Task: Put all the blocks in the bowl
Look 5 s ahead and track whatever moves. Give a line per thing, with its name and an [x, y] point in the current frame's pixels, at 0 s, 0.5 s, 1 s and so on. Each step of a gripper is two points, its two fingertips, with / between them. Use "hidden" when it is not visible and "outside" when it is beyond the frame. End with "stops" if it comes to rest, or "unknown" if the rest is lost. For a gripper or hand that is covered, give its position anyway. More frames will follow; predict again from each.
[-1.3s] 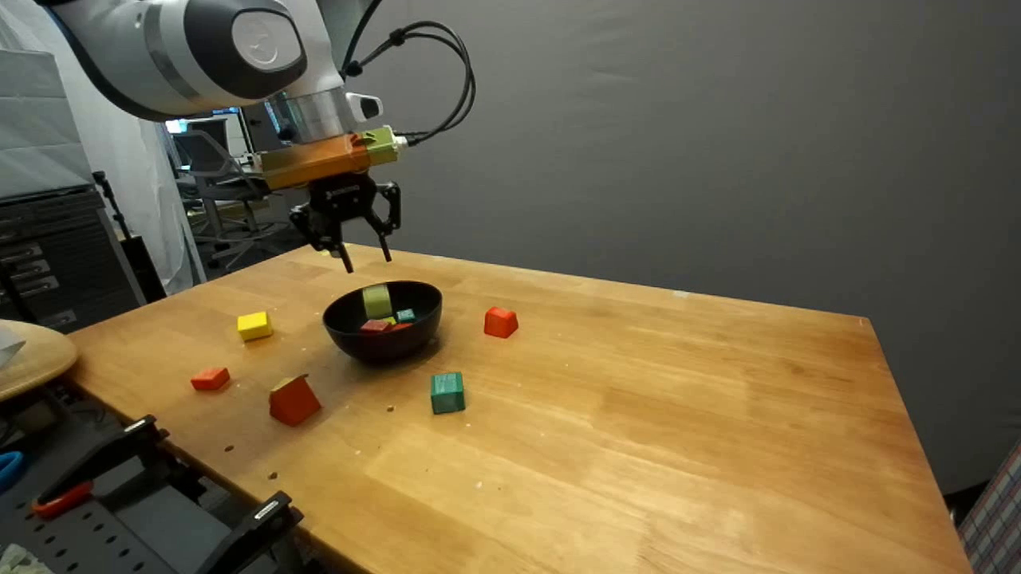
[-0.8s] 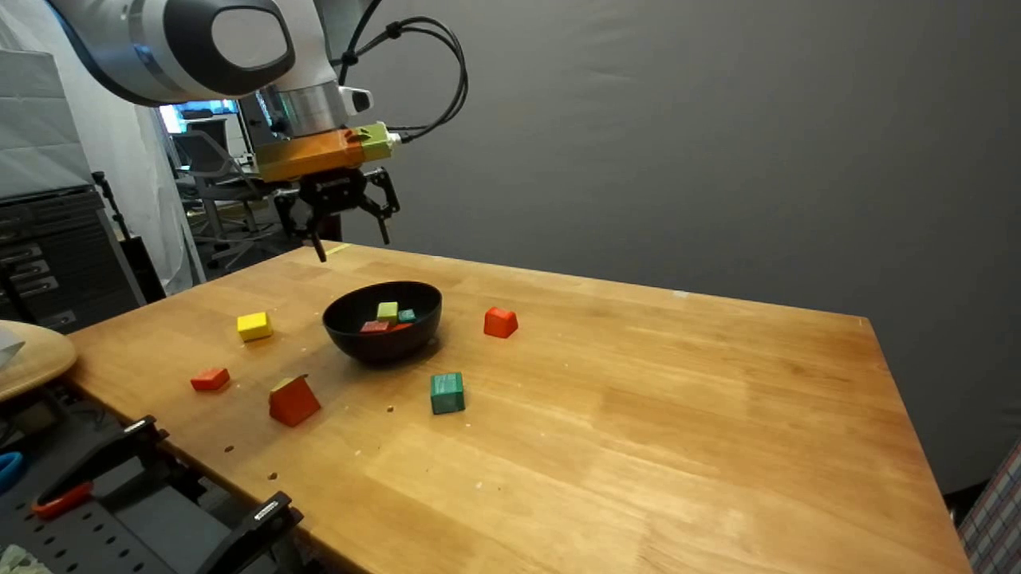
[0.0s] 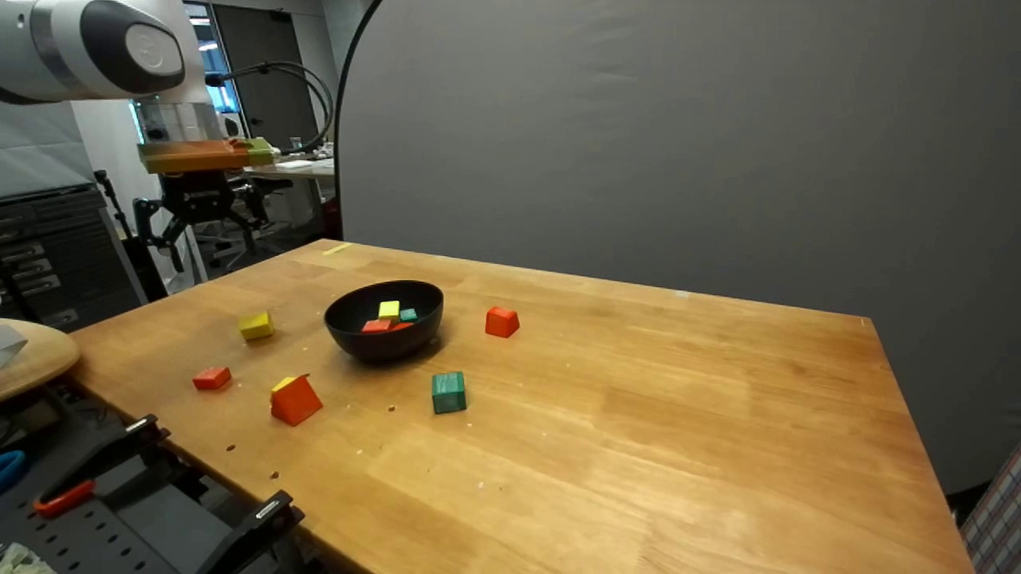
yellow rectangular block: [254, 325] [254, 325] [254, 325] [254, 325] [260, 322] [285, 300] [354, 273] [404, 299] [418, 314] stops
gripper: [251, 255]/[185, 270] [266, 289]/[206, 305] [277, 309]/[232, 323] [290, 307]/[238, 328] [278, 322]/[249, 333] [301, 298]/[276, 308] [375, 261]/[347, 273] [406, 273]/[357, 292] [408, 272]/[348, 285] [418, 248]/[361, 245] [467, 261]/[410, 261]

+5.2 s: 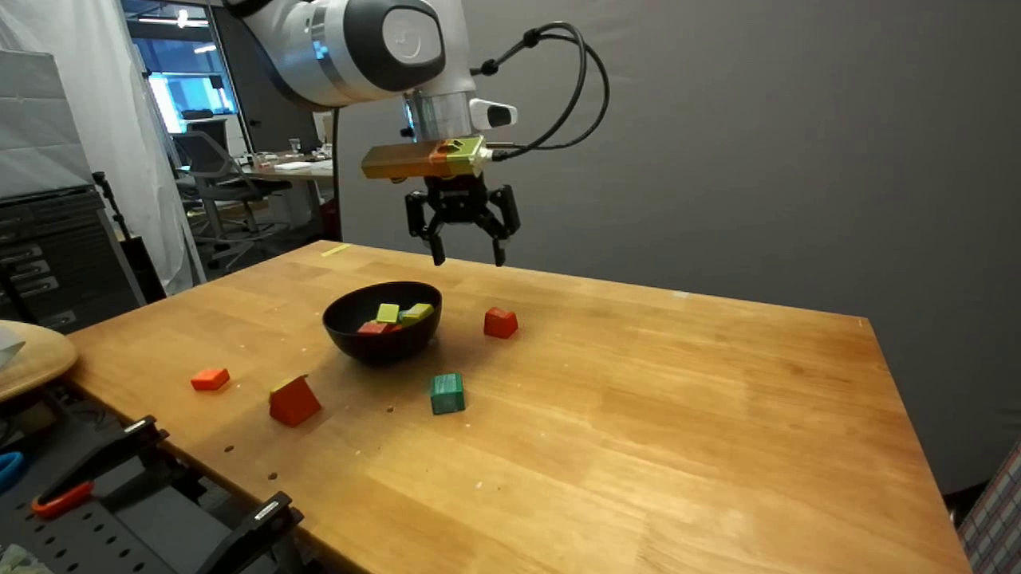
red cube block: [501, 322] [501, 322] [501, 322] [501, 322] [501, 322] [489, 275] [473, 239] [434, 274] [394, 309] stops
gripper: [500, 264]/[443, 265] [508, 280]/[456, 274] [504, 312]/[454, 307] [523, 324]/[477, 316] [524, 332]/[494, 326] [525, 306]/[503, 305] [484, 232]/[460, 240] [401, 274]/[375, 277] [393, 272]/[340, 280] [293, 288]/[231, 288] [279, 300]/[214, 305]

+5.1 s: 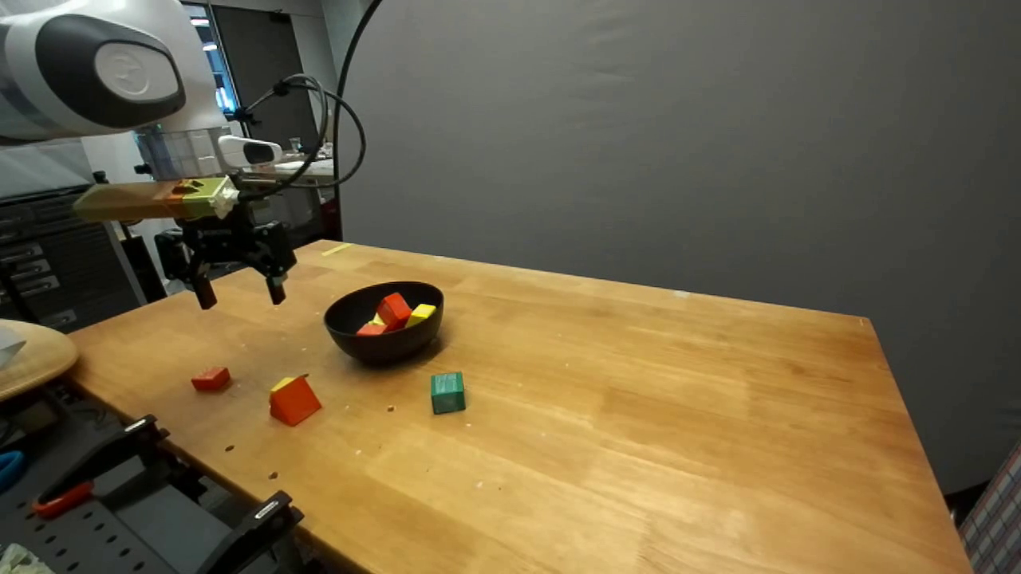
flat red block: [211, 379] [210, 380] [209, 381] [209, 381] [218, 368] [276, 306] [344, 269] [352, 290] [360, 311] [367, 328] [367, 328]
gripper: [279, 301]/[214, 306] [237, 350]/[168, 350] [219, 377]/[149, 381] [227, 384]/[187, 391] [230, 373]/[202, 379] [296, 296]/[271, 305] [362, 269]/[338, 278] [371, 281]/[317, 298] [343, 282]/[283, 292] [333, 328]/[276, 320] [326, 373]/[270, 361]

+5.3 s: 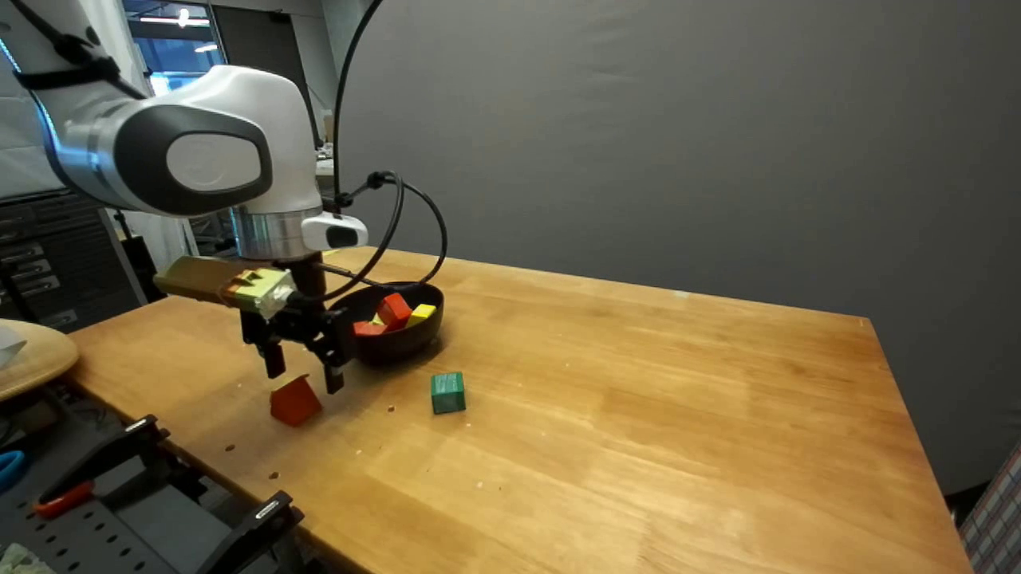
red triangular block: [295, 402] [295, 402] [298, 400] [308, 384] [314, 369] [316, 365] stops
gripper: [334, 389]/[279, 376] [326, 420]/[278, 405] [325, 420]/[297, 411] [334, 388]/[320, 385] [329, 355]/[313, 352] [320, 337]/[297, 332] [339, 341]/[288, 332] [318, 355]/[264, 348] [297, 389]/[243, 383] [304, 388]/[250, 386] [303, 391]/[277, 390]

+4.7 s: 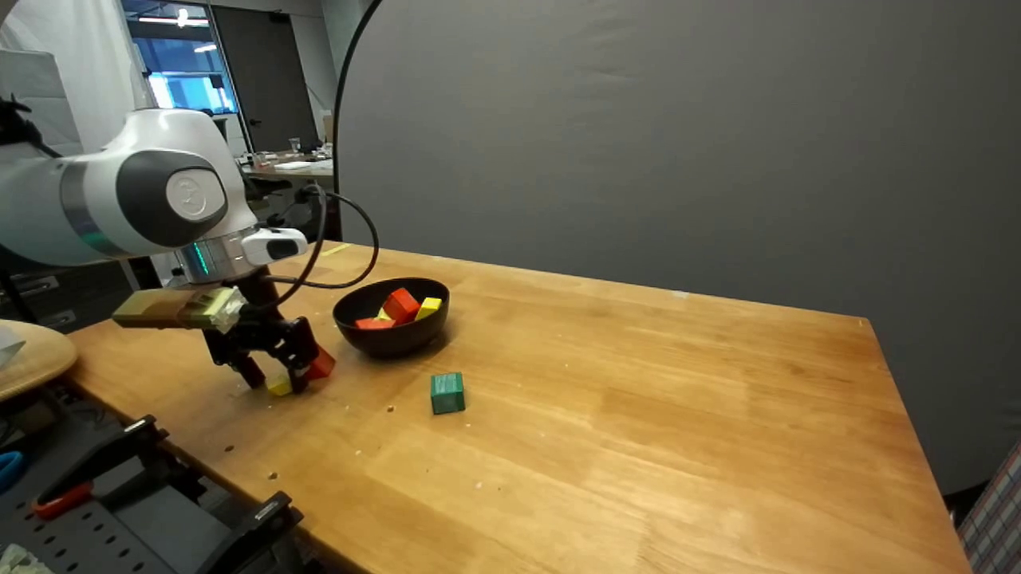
small yellow cube: [281, 383] [270, 391] [260, 399] stops
gripper: [301, 389]/[259, 388] [301, 391]/[291, 391] [317, 338]/[309, 339] [341, 284]/[301, 291] [354, 269]/[292, 273] [355, 299]/[294, 302] [405, 350]/[349, 342] [443, 377]/[389, 364] [466, 396]/[412, 384] [482, 392]/[429, 382] [469, 389]/[442, 384]

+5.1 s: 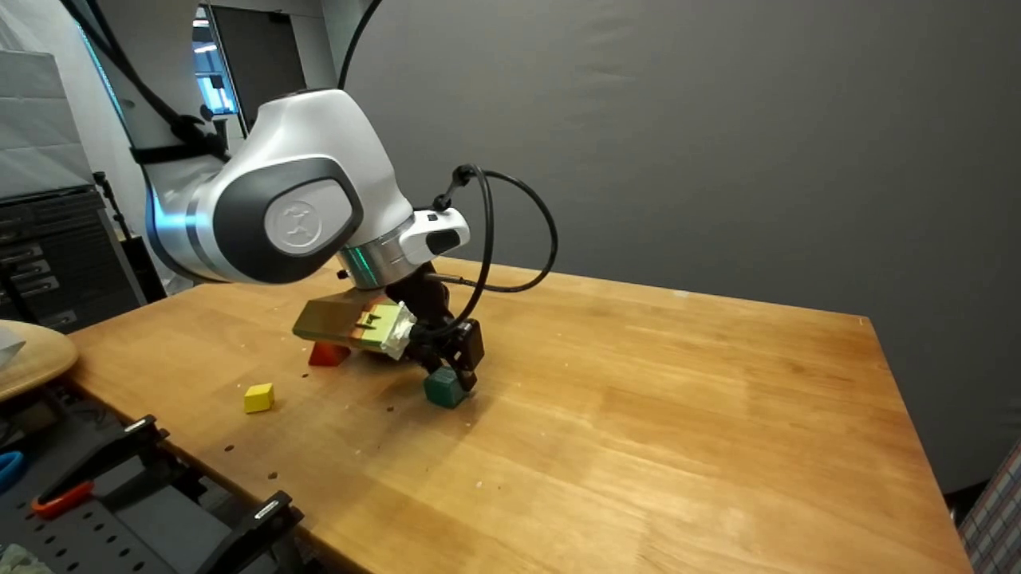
green cube block: [447, 387] [413, 311] [375, 239] [388, 288] [391, 298] stops
gripper: [469, 387]/[443, 383] [462, 305]/[435, 309] [393, 233]/[368, 243] [381, 229]/[330, 244] [315, 263]/[247, 268] [248, 296]/[177, 285] [276, 321]/[215, 314] [315, 356]/[265, 349] [348, 370]/[302, 367] [342, 369]/[302, 364] [346, 357]/[310, 353]

